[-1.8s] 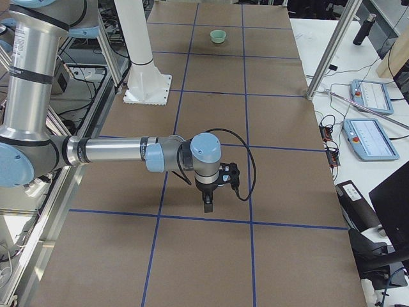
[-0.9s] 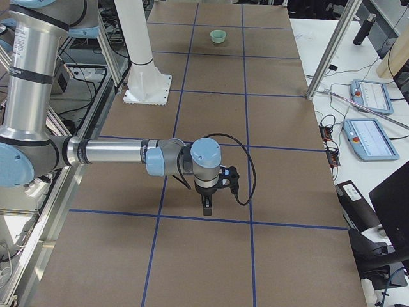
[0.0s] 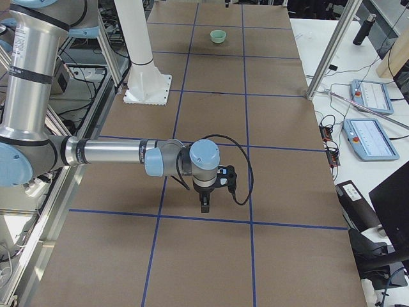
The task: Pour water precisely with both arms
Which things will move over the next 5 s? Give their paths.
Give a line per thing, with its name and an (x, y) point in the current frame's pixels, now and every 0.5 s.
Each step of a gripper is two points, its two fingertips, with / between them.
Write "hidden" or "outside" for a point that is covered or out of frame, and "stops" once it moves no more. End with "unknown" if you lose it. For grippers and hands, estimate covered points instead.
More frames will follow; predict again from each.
pale green bowl: (218, 36) (218, 36) (218, 36) (218, 36) (217, 38) (217, 39) (219, 51) (223, 64) (222, 73) (219, 81) (217, 89)
robot's left gripper: outside/(229, 4) (228, 14)/(226, 19) (221, 25)/(218, 30) (219, 27)/(217, 32) (219, 30)/(217, 33) (219, 33)/(219, 33) (228, 37)/(228, 37) (227, 54)/(227, 54) (221, 74)/(221, 74) (218, 81)/(218, 81) (218, 82)/(218, 82)

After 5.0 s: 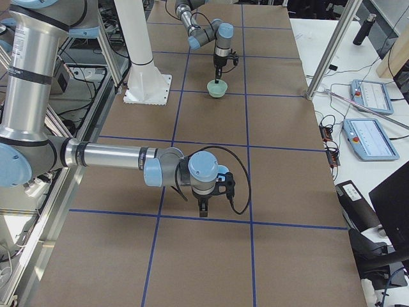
robot's left gripper: (218, 82)/(218, 82) (218, 82)/(218, 82) (219, 78)/(220, 83) (223, 68)/(223, 75) (223, 64)/(224, 70) (225, 62)/(226, 68) (227, 61)/(228, 67) stops
robot's right gripper: (202, 189)/(203, 211) (202, 189)/(203, 211) (203, 189)/(203, 211) (206, 186)/(209, 208) (211, 190)/(217, 211) (208, 200)/(217, 220) (198, 188)/(209, 206) (200, 180)/(211, 197) (204, 172)/(215, 187) (207, 170)/(217, 185) (210, 170)/(221, 185)

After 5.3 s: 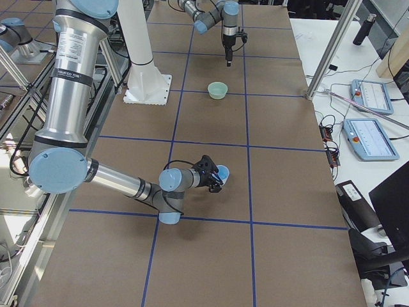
light blue cup: (220, 175) (220, 175) (220, 175) (220, 175) (220, 175) (220, 174) (220, 174) (221, 169) (226, 152) (230, 135) (230, 118)
robot's left gripper: (229, 59)/(231, 65) (230, 58)/(231, 65) (229, 57)/(231, 63) (230, 55)/(231, 62) (230, 55)/(231, 61) (230, 55)/(231, 61) (229, 53)/(231, 60) (229, 53)/(230, 59) (231, 48)/(232, 55) (236, 40)/(235, 47) (240, 34)/(238, 41)
robot's right gripper: (212, 169)/(222, 184) (212, 170)/(222, 184) (214, 169)/(224, 182) (215, 171)/(224, 185) (217, 170)/(226, 183) (216, 171)/(225, 184) (217, 171)/(225, 182) (217, 169)/(225, 179) (222, 158)/(230, 168) (232, 138)/(240, 147) (225, 115)/(232, 123)

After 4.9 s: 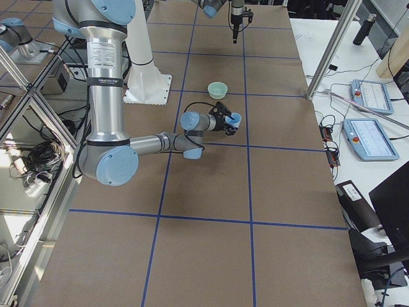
light blue cup: (233, 122) (221, 106) (211, 92) (209, 91) (209, 90) (211, 89) (212, 88) stops
robot's left gripper: (238, 35)/(237, 42) (242, 32)/(240, 39) (243, 32)/(242, 39) (243, 33)/(242, 40) (243, 33)/(241, 40) (242, 32)/(239, 38) (243, 28)/(241, 33) stops
robot's right gripper: (229, 122)/(237, 130) (214, 99)/(221, 106) (208, 91)/(215, 97) (205, 91)/(213, 96) (205, 91)/(212, 94) (207, 90)/(214, 92) (209, 89)/(217, 91) (210, 89)/(218, 89) stops

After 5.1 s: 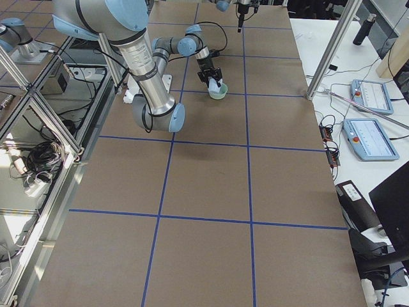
light blue cup: (214, 86) (214, 86) (215, 86) (215, 86) (216, 86) (217, 93) (218, 100) (219, 111) (219, 136) (220, 161) (220, 174)
robot's right gripper: (210, 88)/(219, 88) (210, 89)/(219, 88) (210, 90)/(220, 89) (211, 89)/(220, 87) (212, 89)/(221, 88) (213, 88)/(221, 89) (213, 90)/(220, 94) (217, 110)/(224, 117) (220, 138)/(227, 147) (217, 164)/(223, 174) (214, 175)/(220, 186)

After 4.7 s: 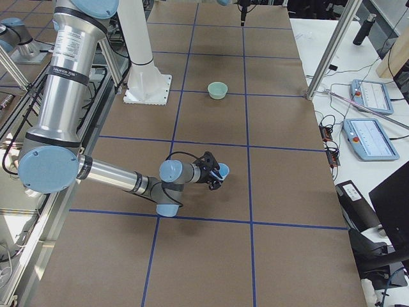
robot's right gripper: (215, 170)/(222, 181) (213, 177)/(220, 189) (216, 176)/(223, 187) (216, 169)/(223, 180) (215, 165)/(222, 175) (214, 165)/(222, 175) (211, 165)/(222, 179) (204, 166)/(215, 180) (198, 169)/(209, 184) (211, 171)/(221, 189) (231, 176)/(238, 195)

